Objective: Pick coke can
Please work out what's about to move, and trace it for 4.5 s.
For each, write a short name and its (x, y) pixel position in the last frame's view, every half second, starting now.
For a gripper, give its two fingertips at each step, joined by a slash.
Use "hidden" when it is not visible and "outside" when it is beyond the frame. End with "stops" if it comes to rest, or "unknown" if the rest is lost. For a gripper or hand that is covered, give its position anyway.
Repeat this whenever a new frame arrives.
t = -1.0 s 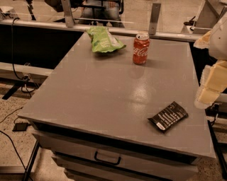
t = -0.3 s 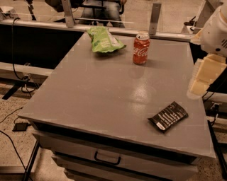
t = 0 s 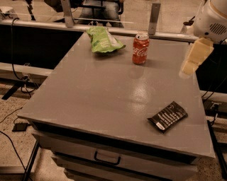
red coke can: (141, 49) (141, 49) (141, 49) (141, 49) (141, 49) (137, 50) (135, 51) (135, 50) (135, 50) (126, 39)
robot gripper: (183, 76)/(185, 61) (171, 59)/(173, 49) (159, 43)/(162, 36) (145, 44)/(149, 37) (129, 52)/(136, 41) (126, 51)/(132, 42) (127, 49)/(131, 43) (127, 49)/(130, 44) (127, 49)/(130, 44) (118, 38)/(121, 33)

